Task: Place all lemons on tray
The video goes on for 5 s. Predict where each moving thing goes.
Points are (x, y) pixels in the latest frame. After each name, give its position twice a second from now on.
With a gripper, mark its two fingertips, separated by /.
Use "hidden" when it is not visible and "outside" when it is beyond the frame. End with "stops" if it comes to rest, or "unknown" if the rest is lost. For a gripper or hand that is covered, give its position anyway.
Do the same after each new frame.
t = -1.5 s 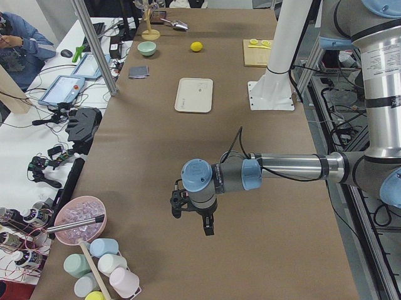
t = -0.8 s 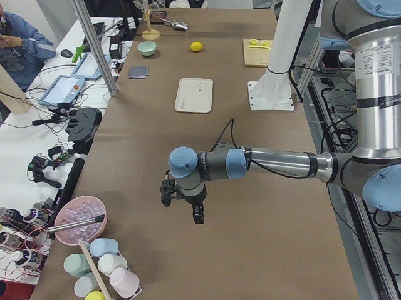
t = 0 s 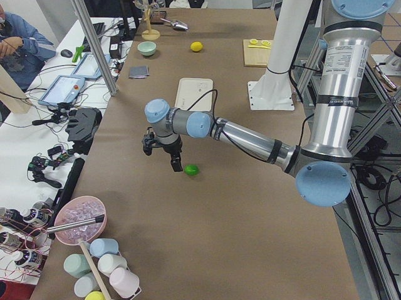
yellow lemon: (197, 46) (197, 46) (197, 46) (197, 46) (197, 46) (197, 46) (197, 46) (195, 49) (191, 58) (190, 68) (194, 78)
green lime: (192, 169) (192, 169) (192, 169) (192, 169) (192, 167) (193, 166) (191, 152) (185, 135) (179, 116) (179, 102) (186, 97)
left gripper: (178, 171)/(177, 166) (182, 172)/(181, 167) (186, 174)/(186, 167) (190, 174)/(190, 168) (191, 172)/(191, 166) (192, 170)/(192, 164) (190, 157)/(190, 150) (184, 139)/(183, 133) (179, 119)/(178, 114) (179, 105)/(177, 100) (186, 100)/(184, 95)
right gripper: outside outside outside (192, 42)/(192, 39) (195, 45)/(195, 42) (197, 49)/(197, 45) (197, 50)/(197, 46) (196, 52)/(196, 48) (192, 61)/(192, 56) (191, 70)/(191, 66) (194, 80)/(194, 75)

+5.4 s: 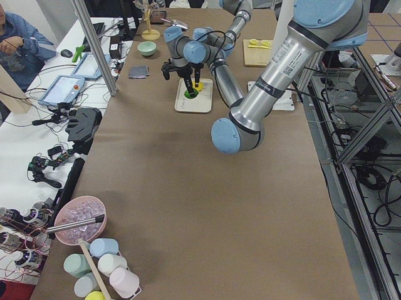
yellow lemon: (197, 86) (191, 86) (185, 87) (185, 87) (185, 87) hidden hidden (185, 87) stops
green lime: (191, 94) (193, 95) (194, 96) (196, 99) stops
left gripper: (192, 96)/(190, 91) (195, 97)/(192, 93) (197, 98)/(194, 94) (199, 100)/(196, 96) (198, 104)/(195, 100) (189, 114)/(187, 110) (184, 144)/(180, 141) (181, 173)/(176, 170) (184, 191)/(180, 187) (187, 210)/(185, 204) (190, 224)/(188, 218)
right gripper: (197, 88)/(197, 83) (192, 65)/(193, 61) (189, 43)/(189, 40) (191, 28)/(192, 26) (193, 17)/(194, 14) outside outside outside outside outside outside

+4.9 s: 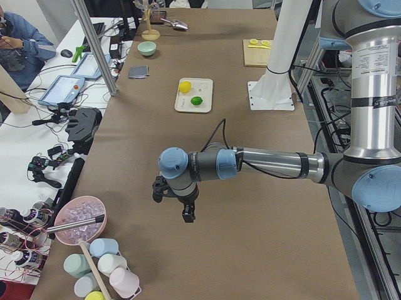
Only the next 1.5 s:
left gripper: (189, 223)/(188, 216) (190, 228)/(189, 222) (191, 232)/(190, 226) (191, 232)/(190, 226)

